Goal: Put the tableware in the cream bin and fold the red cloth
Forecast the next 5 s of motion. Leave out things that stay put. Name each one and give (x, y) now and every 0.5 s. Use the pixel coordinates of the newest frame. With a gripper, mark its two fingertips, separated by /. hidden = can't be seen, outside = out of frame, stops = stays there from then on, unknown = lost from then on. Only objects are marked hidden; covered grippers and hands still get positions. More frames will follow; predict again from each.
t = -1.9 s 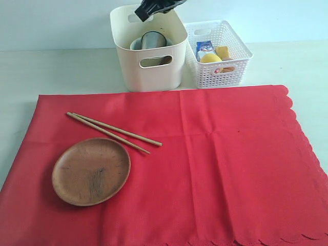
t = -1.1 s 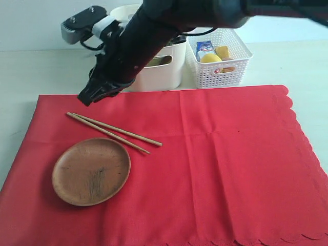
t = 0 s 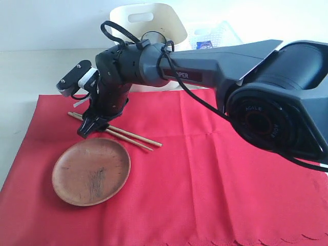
wooden chopstick: (117, 129) (112, 106) (106, 82) (104, 59) (117, 39) (124, 30) (132, 43) (136, 50) (136, 50) hidden hidden
wooden chopstick: (110, 132) (105, 108) (100, 83) (99, 60) (115, 39) (122, 31) (131, 43) (135, 49) (135, 49) hidden hidden
robot's right gripper: (95, 129)/(110, 112) (101, 127)/(106, 122) (97, 113)/(102, 108) (73, 40)/(80, 34) outside outside (81, 0)/outside outside (109, 35)/(109, 35) (119, 79)/(119, 79) (120, 78)/(121, 78)

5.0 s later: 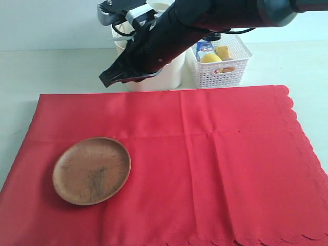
brown wooden plate: (91, 172) (91, 172) (91, 172) (91, 172) (91, 172) (89, 177) (89, 180) (100, 161) (110, 106) (126, 43) (134, 6)
robot's right gripper: (120, 78)/(121, 78) (127, 97)/(127, 97) (129, 131)/(137, 126) (108, 147)/(124, 136) (112, 153)/(127, 142) (111, 157)/(118, 153) (110, 156)/(116, 152) (114, 127)/(117, 125) (131, 79)/(133, 78) (155, 25)/(157, 26) outside

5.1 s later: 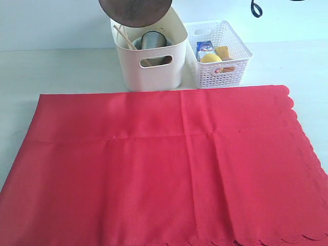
wooden chopstick: (136, 50) (136, 50) (135, 49) (133, 49) (131, 48) stops
wooden chopstick: (135, 49) (135, 49) (134, 49) (132, 49) (129, 48) stops
brown wooden plate: (135, 0) (145, 20) (149, 30) (150, 39) (150, 49) (151, 52) stops
robot's left gripper: outside outside outside outside outside outside outside outside outside (12, 144)/(32, 142) (26, 155)/(57, 153)
robot's right gripper: outside (173, 13)/(176, 14) (167, 10)/(182, 17) (162, 8)/(179, 18) outside outside (269, 81)/(270, 81) (293, 82)/(294, 82) (251, 118)/(252, 118) (248, 119)/(249, 119) (248, 119)/(249, 119)

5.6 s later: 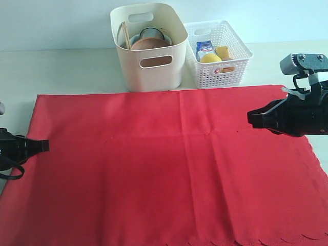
red scalloped cloth: (164, 169) (156, 169) (147, 169) (139, 169) (152, 165) (165, 161) (179, 158) (195, 156) (208, 156) (217, 169) (220, 167)
robot's left gripper: (47, 152)/(49, 152) (3, 140)/(5, 140) (3, 139)/(5, 139) (13, 134)/(15, 133) (47, 109)/(49, 109) (126, 86)/(128, 87) (166, 90)/(169, 91) (196, 62)/(199, 63) (253, 66)/(256, 67) (232, 70)/(285, 92) (182, 60)/(184, 61)
robot's right gripper: (248, 119)/(248, 119) (245, 121)/(245, 121) (220, 128)/(221, 128) (217, 151)/(217, 151) (217, 151)/(217, 151) (217, 151)/(217, 151) (216, 150)/(216, 150) (286, 97)/(287, 97) (326, 82)/(326, 82) outside (280, 91)/(280, 91)

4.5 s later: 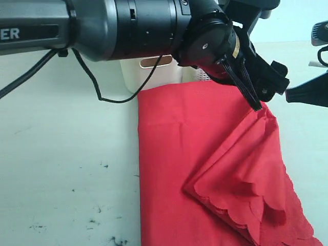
red scalloped cloth: (217, 169) (220, 167) (220, 167) (220, 167) (219, 167) (218, 166) (220, 166) (221, 166) (227, 166) (253, 167) (280, 168)
robot's left gripper: (232, 70)/(285, 92) (182, 60)/(184, 61) (180, 127)/(181, 127) (176, 153)/(176, 154) (169, 154)/(170, 155) (159, 141)/(160, 142) (123, 118)/(124, 118) (112, 109)/(113, 110) (104, 105)/(105, 106) stops
robot's right gripper: outside (280, 91)/(280, 91) (208, 138)/(208, 138) (206, 157)/(206, 157) (311, 138)/(311, 137) (230, 123)/(230, 123) (304, 167)/(304, 167) (225, 105)/(225, 105) (219, 136)/(219, 136) (299, 144)/(299, 144) (264, 158)/(264, 158)

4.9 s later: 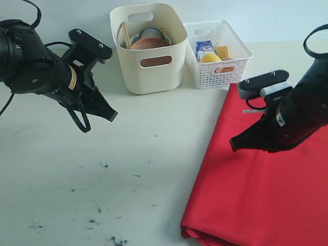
red scalloped cloth: (275, 168) (299, 166) (323, 164) (313, 155) (303, 146) (301, 131) (298, 115) (298, 113) (298, 113) (295, 93) (294, 85)
robot's right gripper: (263, 145)/(263, 145) (276, 162)/(276, 162) outside (309, 128)/(309, 128) (321, 113)/(322, 112) outside (309, 98)/(310, 98) (325, 111)/(325, 111) (326, 124)/(326, 124) (314, 96)/(314, 96) (315, 84)/(315, 84)

